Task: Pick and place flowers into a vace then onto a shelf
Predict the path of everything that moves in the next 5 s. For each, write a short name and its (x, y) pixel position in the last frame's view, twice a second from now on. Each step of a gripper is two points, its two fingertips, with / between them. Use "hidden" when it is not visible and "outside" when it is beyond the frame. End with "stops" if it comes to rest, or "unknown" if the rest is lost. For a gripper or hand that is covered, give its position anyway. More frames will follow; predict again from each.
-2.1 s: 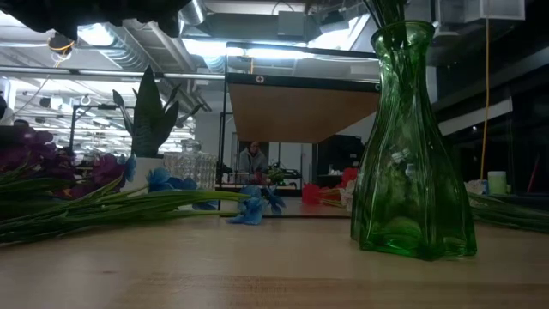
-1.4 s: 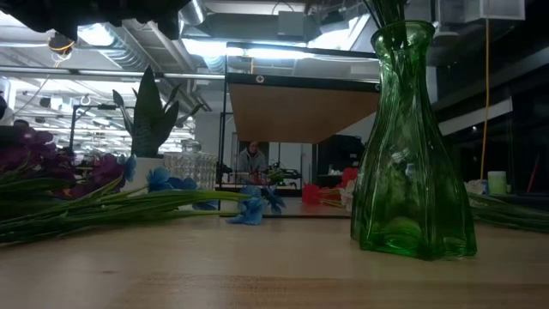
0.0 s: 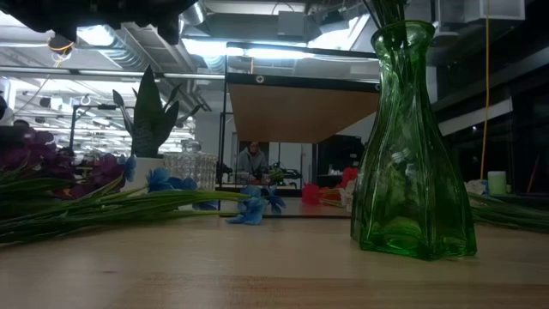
white flower bunch: (463, 205) (463, 205) (463, 205) (463, 205) (463, 205) (463, 205) (463, 205) (463, 205) (463, 205) (463, 205) (476, 205)
robot's left gripper: outside outside outside outside outside (200, 6)/(200, 5) stops
robot's right gripper: outside outside (430, 42)/(430, 42) (427, 135)/(427, 135) (465, 113)/(465, 113) (541, 96)/(541, 97) outside outside outside (529, 243)/outside (525, 234)/(534, 232)

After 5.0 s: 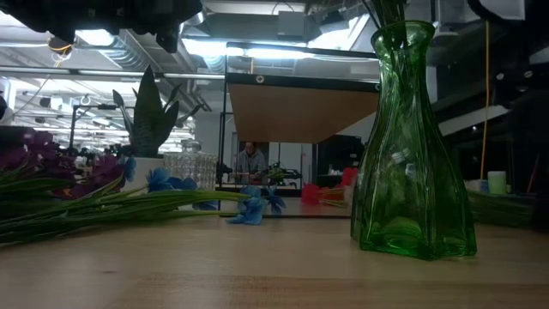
white flower bunch: (476, 205) (490, 197) (498, 175) (477, 94) (376, 18) hidden hidden hidden hidden hidden (416, 3)
robot's right gripper: (525, 234)/(534, 232) outside outside outside outside outside outside outside outside outside outside

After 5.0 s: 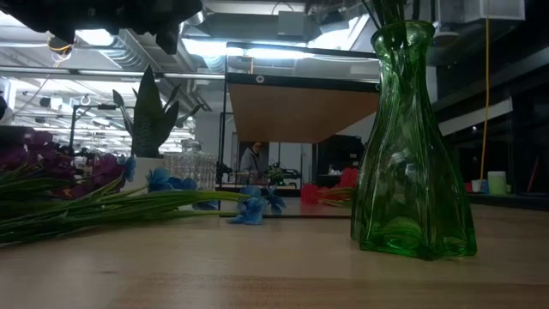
green glass vase: (412, 154) (412, 154) (412, 154) (412, 154) (412, 154) (413, 154) (402, 154) (396, 154) (391, 155) (384, 155) (383, 154)
white flower bunch: (416, 3) (413, 5) (412, 7) (412, 8) (412, 9) (412, 10) (397, 13) (389, 18) (383, 22) (376, 25) (379, 26)
robot's right gripper: outside outside outside outside outside outside outside outside outside (362, 18)/(360, 21) outside

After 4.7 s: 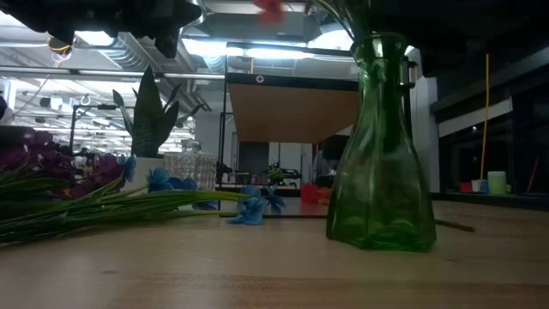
red flower bunch: (371, 197) (371, 197) (371, 197) (371, 197) (371, 197) (371, 197) (371, 197) (370, 197) (368, 197) (365, 197) (385, 196)
robot's right gripper: (368, 7)/(361, 19) outside outside/(427, 15) (447, 41)/(439, 56) (407, 95)/(407, 96) (395, 130)/(398, 134) (376, 158)/(382, 166) (373, 166)/(380, 173) (367, 189)/(377, 195) (359, 199)/(369, 205) (374, 210)/(375, 210)

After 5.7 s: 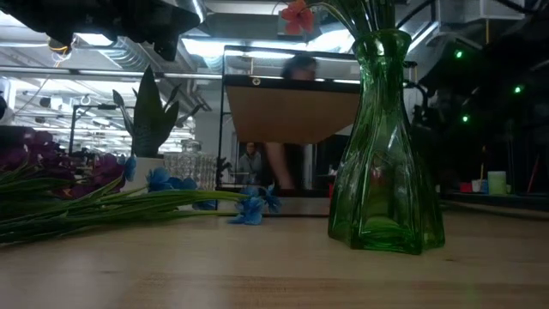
red flower bunch: (412, 196) (410, 196) (408, 196) (406, 196) (405, 195) (403, 195) (403, 195) (403, 195) (400, 162) (394, 107) (386, 21)
robot's right gripper: (407, 185)/(407, 186) (411, 158)/(415, 159) (417, 161)/(423, 166) (423, 167)/(427, 169) (420, 193)/(424, 191) (412, 203)/(417, 200) (409, 209)/(414, 206) (418, 210)/(419, 210) (417, 184)/(418, 184) (415, 123)/(415, 123) (415, 38)/(415, 38)

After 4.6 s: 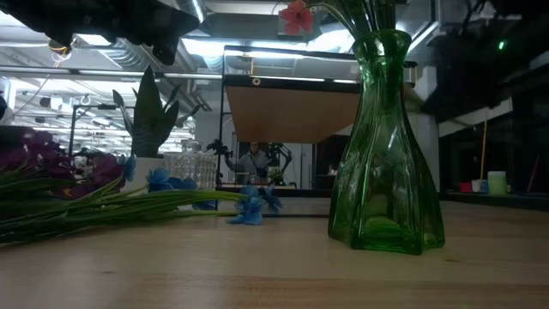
red flower bunch: (393, 96) (386, 21) hidden hidden hidden hidden hidden hidden hidden hidden hidden
robot's left gripper: (197, 23)/(197, 22) (197, 23)/(197, 22) (197, 23)/(197, 22) (197, 23)/(197, 22) (197, 23)/(197, 23) (197, 24)/(197, 23) (196, 28)/(196, 27) (194, 35)/(194, 35) stops
robot's right gripper: (413, 107)/(413, 107) (417, 19)/(417, 19) outside outside outside outside outside outside outside outside outside

